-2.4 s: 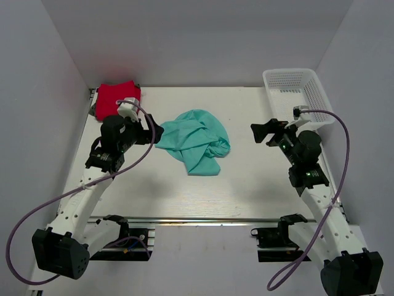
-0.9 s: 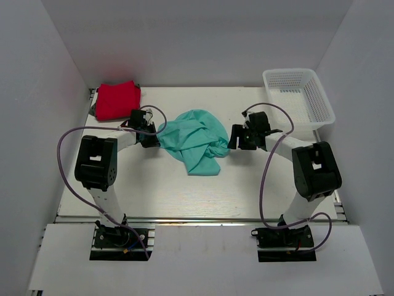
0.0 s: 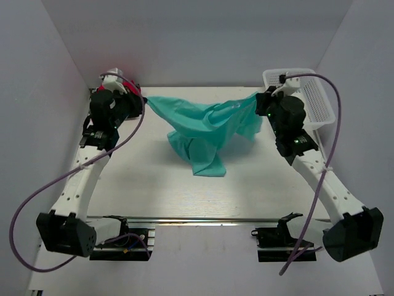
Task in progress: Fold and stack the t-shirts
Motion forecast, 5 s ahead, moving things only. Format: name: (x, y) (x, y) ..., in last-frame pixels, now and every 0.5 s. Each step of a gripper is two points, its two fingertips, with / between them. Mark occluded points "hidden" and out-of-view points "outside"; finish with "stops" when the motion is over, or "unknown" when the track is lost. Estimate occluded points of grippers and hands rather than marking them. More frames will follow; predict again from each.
teal t-shirt: (206, 128) (210, 119) (214, 126) (207, 154) (191, 164) (191, 163) (191, 163) (191, 163) (191, 151) (199, 145) (203, 144)
robot's left gripper: (145, 98)/(145, 98) (102, 75)/(102, 75) (49, 79)/(49, 79) (84, 66)/(84, 66) (137, 102)/(152, 97) (143, 102)/(159, 98) (149, 125)/(166, 122) (155, 156)/(171, 153) (163, 136)/(178, 132) (190, 108)/(203, 108) (186, 105)/(201, 105)
robot's right gripper: (258, 94)/(258, 94) (299, 70)/(299, 70) (345, 81)/(345, 81) (292, 69)/(292, 69) (225, 98)/(235, 98) (220, 100)/(236, 99) (225, 112)/(242, 112) (232, 140)/(249, 142) (235, 149)/(251, 154) (217, 189)/(231, 188) (217, 178)/(230, 174)

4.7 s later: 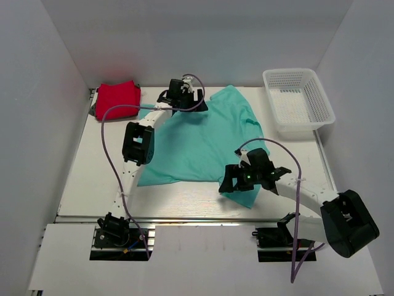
teal t-shirt: (203, 144) (203, 144) (203, 144) (203, 144) (203, 144) (203, 144) (203, 140) (204, 134) (204, 129) stops
robot's left gripper: (194, 109)/(207, 109) (172, 105)/(189, 105) (135, 192)/(151, 184) (132, 188)/(141, 182) (139, 181)/(139, 181) (141, 180)/(141, 180) (145, 160)/(145, 160) (138, 144)/(138, 144) (144, 130)/(144, 130) (131, 136)/(146, 126) (149, 146)/(164, 138)
robot's right gripper: (219, 190)/(232, 189) (221, 177)/(235, 174) (238, 192)/(255, 196) (240, 198)/(257, 204) (240, 200)/(255, 205) (244, 203)/(244, 203) (245, 172)/(245, 172) (257, 136)/(257, 136) (251, 117)/(251, 117) (239, 110)/(256, 113) (238, 136)/(254, 140)

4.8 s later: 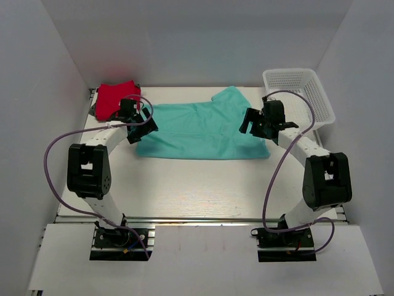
teal t-shirt: (204, 129) (203, 131) (201, 152) (201, 152) (201, 152) (201, 152) (201, 152) (201, 154) (201, 160) (201, 163) (201, 163)
robot's left gripper: (141, 139)/(157, 130) (147, 154)/(163, 146) (144, 174)/(161, 166) (137, 134)/(153, 125) (129, 130)/(143, 122) (140, 124)/(141, 124) (143, 128)/(143, 128) (139, 130)/(139, 130) (135, 139)/(135, 139) (134, 141)/(134, 141) (114, 149)/(131, 138)
robot's right gripper: (240, 129)/(257, 133) (239, 147)/(254, 154) (239, 170)/(252, 176) (234, 118)/(249, 123) (228, 99)/(243, 101) (227, 103)/(233, 103) (230, 106)/(230, 106) (236, 110)/(236, 110) (248, 128)/(248, 128) (250, 147)/(251, 147) (243, 163)/(256, 164)

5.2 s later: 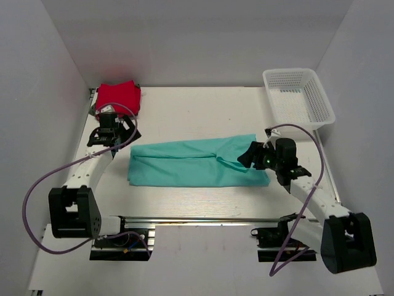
teal t-shirt: (201, 163) (201, 163) (199, 162) (201, 158) (202, 159) (202, 159) (201, 158) (202, 151) (202, 145) stops
robot's left gripper: (122, 144)/(138, 134) (148, 155)/(163, 148) (150, 172)/(165, 165) (187, 194)/(201, 194) (194, 204)/(207, 210) (176, 172)/(195, 175) (160, 175)/(181, 173) (159, 163)/(179, 161) (149, 163)/(169, 158) (144, 175)/(163, 170) (144, 177)/(163, 172)
robot's right gripper: (238, 158)/(249, 158) (218, 152)/(227, 153) (215, 138)/(226, 142) (191, 114)/(201, 116) (186, 116)/(198, 115) (198, 111)/(213, 109) (199, 158)/(215, 156) (198, 136)/(214, 136) (189, 154)/(202, 147) (176, 195)/(186, 184) (187, 197)/(200, 187)

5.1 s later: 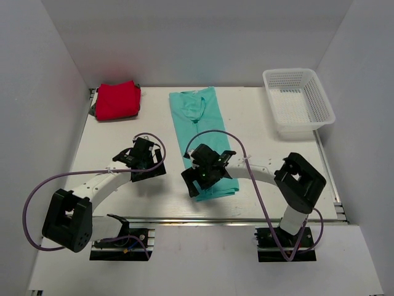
teal t-shirt: (204, 144) (204, 144) (205, 144) (204, 145) (203, 145) (203, 146) (202, 145) (200, 134) (200, 128) (199, 125) (198, 124)
robot's left gripper: (144, 178)/(163, 173) (144, 179)/(163, 174) (158, 177)/(176, 175) (172, 175)/(189, 175) (187, 192)/(200, 195) (195, 199)/(195, 199) (195, 192)/(195, 192) (186, 160)/(186, 160) (181, 134)/(181, 134) (179, 124)/(179, 124) (166, 118)/(183, 115)
robot's right gripper: (191, 195)/(205, 186) (202, 185)/(218, 178) (219, 185)/(237, 181) (215, 187)/(233, 182) (222, 182)/(240, 179) (226, 189)/(238, 188) (227, 186)/(227, 186) (224, 156)/(224, 156) (218, 126)/(218, 126) (215, 118)/(215, 118) (204, 116)/(220, 117)

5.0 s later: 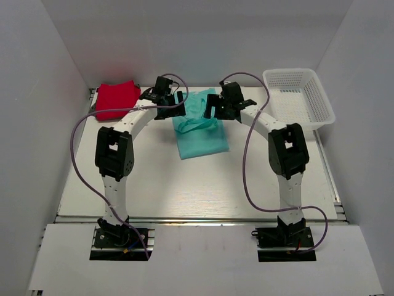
teal t-shirt: (198, 124) (198, 124) (198, 124) (198, 124) (198, 124) (198, 124) (198, 130) (210, 150) (215, 157) (217, 154) (215, 144)
robot's left gripper: (166, 118)/(184, 115) (158, 148)/(176, 145) (151, 169)/(169, 166) (151, 167)/(169, 164) (168, 157)/(183, 156) (182, 157)/(185, 156) (186, 164)/(186, 164) (192, 177)/(192, 177) (195, 172)/(195, 172) (200, 164)/(200, 164) (193, 150)/(193, 150)
robot's right gripper: (204, 116)/(220, 117) (195, 131)/(208, 129) (183, 125)/(195, 122) (184, 115)/(197, 113) (221, 130)/(236, 133) (224, 146)/(230, 148) (226, 153)/(226, 153) (238, 162)/(238, 162) (242, 157)/(242, 157) (242, 147)/(242, 147) (242, 135)/(242, 135)

